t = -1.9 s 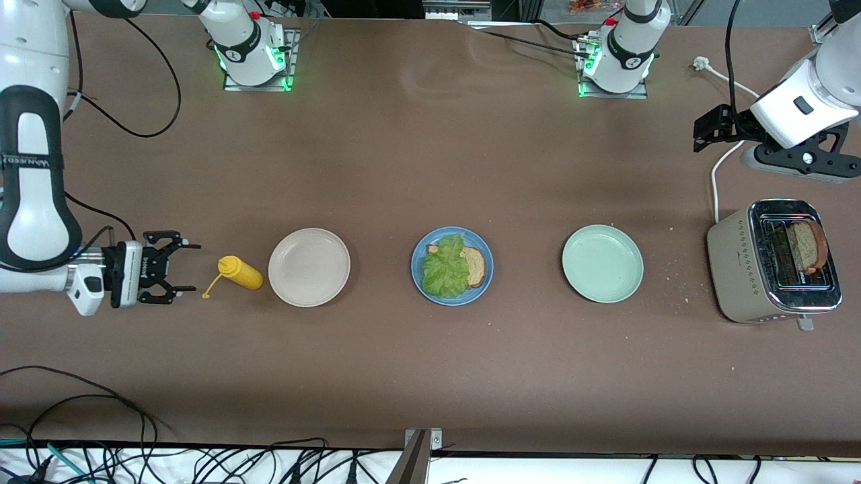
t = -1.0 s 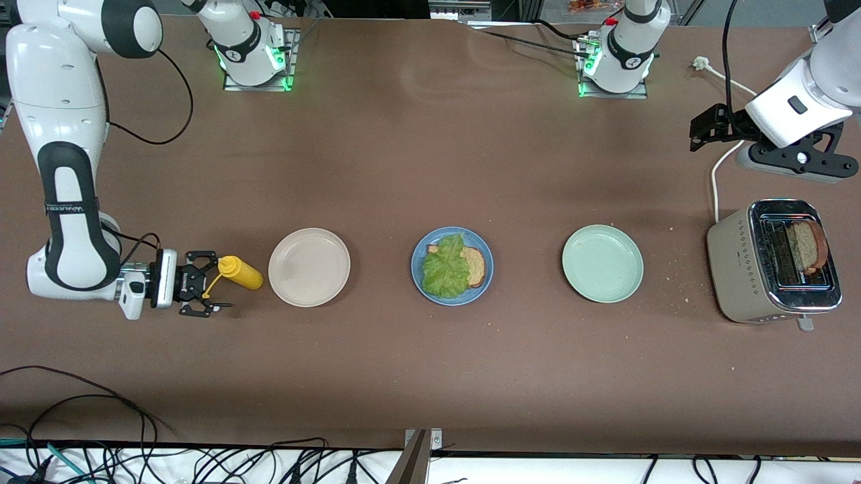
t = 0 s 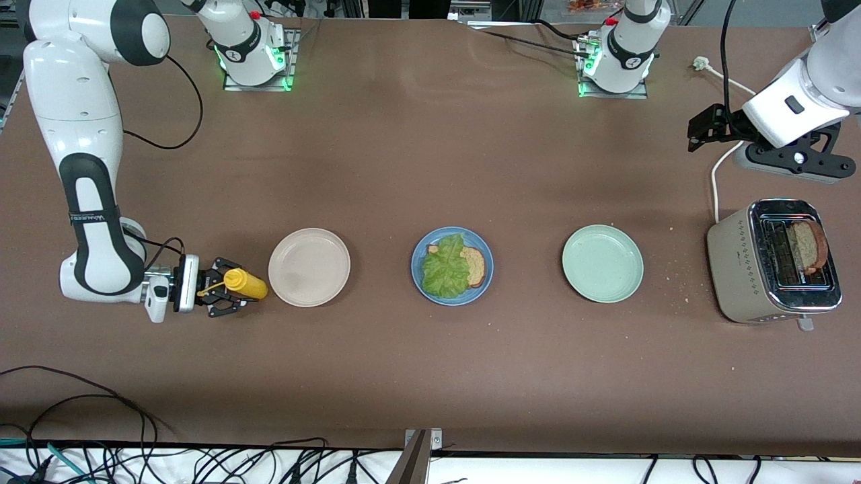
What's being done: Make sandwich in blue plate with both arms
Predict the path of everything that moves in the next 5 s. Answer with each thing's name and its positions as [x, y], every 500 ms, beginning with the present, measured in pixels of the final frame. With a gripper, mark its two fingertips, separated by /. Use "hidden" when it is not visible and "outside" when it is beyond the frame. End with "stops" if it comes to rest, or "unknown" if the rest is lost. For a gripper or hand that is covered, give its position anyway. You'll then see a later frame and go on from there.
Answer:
yellow mustard bottle: [243, 282] [235, 286] [261, 285] [290, 284] [318, 279] [340, 250] [358, 231] [367, 235] [364, 241] [345, 253] [326, 265]
robot's right gripper: [256, 299]/[258, 279] [245, 296]/[246, 281] [219, 295]/[222, 282] [250, 289]/[255, 275] [280, 276]/[286, 262] [315, 245]/[322, 232] [335, 228]/[342, 217] [341, 236]/[346, 225] [344, 236]/[349, 226] [336, 241]/[342, 230] [309, 253]/[317, 240]

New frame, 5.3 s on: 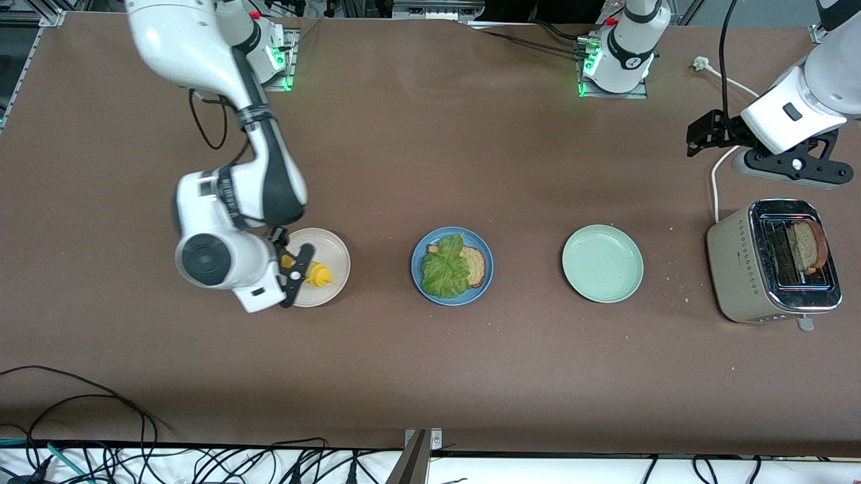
yellow mustard bottle: [313, 273] [263, 271] [216, 269] [233, 272] [235, 275] [231, 277] stops
robot's left gripper: [691, 151]/[746, 161] [691, 151]/[746, 161] [691, 151]/[746, 161] [691, 151]/[746, 162] [692, 152]/[746, 162] [692, 152]/[746, 162] [692, 152]/[746, 162] [699, 153]/[753, 162] [696, 161]/[750, 170] [731, 196]/[782, 199] [797, 239]/[846, 244]
robot's right gripper: [278, 265]/[284, 252] [242, 276]/[244, 261] [221, 273]/[220, 258] [247, 277]/[245, 264] [246, 284]/[245, 272] [237, 293]/[234, 271] [227, 300]/[223, 266] [205, 301]/[201, 267] [181, 304]/[181, 266] [139, 286]/[151, 246] [116, 268]/[145, 233]

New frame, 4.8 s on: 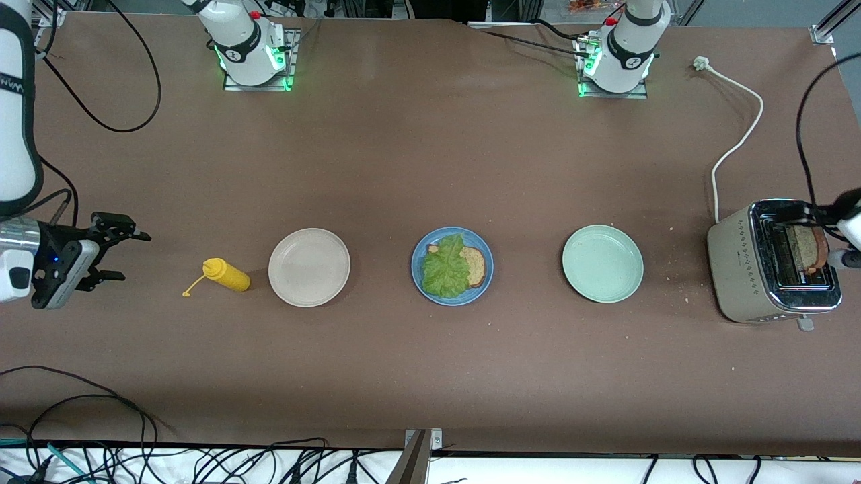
toasted bread slice: [806, 247] [806, 247] [807, 247] [820, 239] [770, 215] [605, 207] [501, 235] [452, 249] [443, 255] stops
robot's left gripper: [775, 221]/[826, 225] [799, 245]/[845, 249] [805, 247]/[820, 248] [834, 236]/[839, 236] [795, 211]/[800, 213] [625, 205]/[627, 208] [513, 236]/[514, 237] [456, 250]/[458, 252] [463, 260]/[468, 265] [481, 258]/[495, 278] [534, 246]/[562, 270]
robot's right gripper: [124, 274]/[148, 238] [113, 254]/[153, 230] [102, 250]/[154, 240] [84, 215]/[137, 208] [86, 194]/[137, 191] [67, 197]/[120, 196] [62, 188]/[117, 186] [75, 177]/[129, 174] stops

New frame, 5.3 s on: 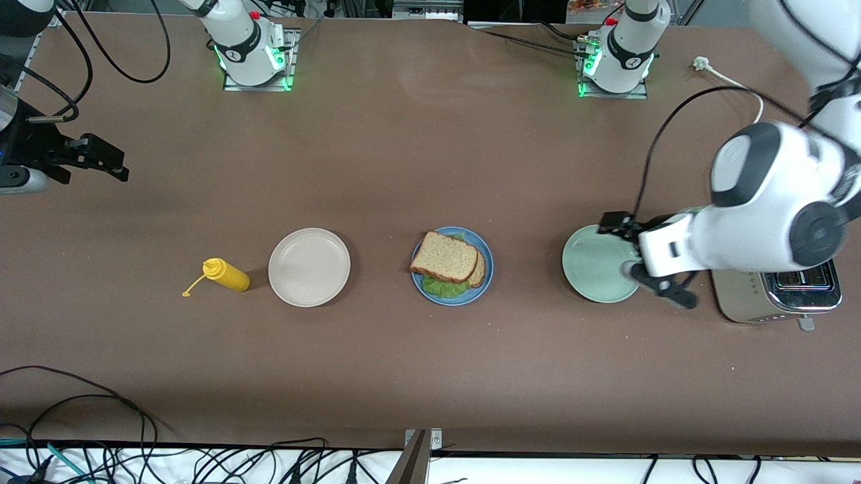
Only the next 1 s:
robot's left gripper: [600, 229]/[636, 251] [678, 210]/[729, 225] [696, 190]/[750, 201]

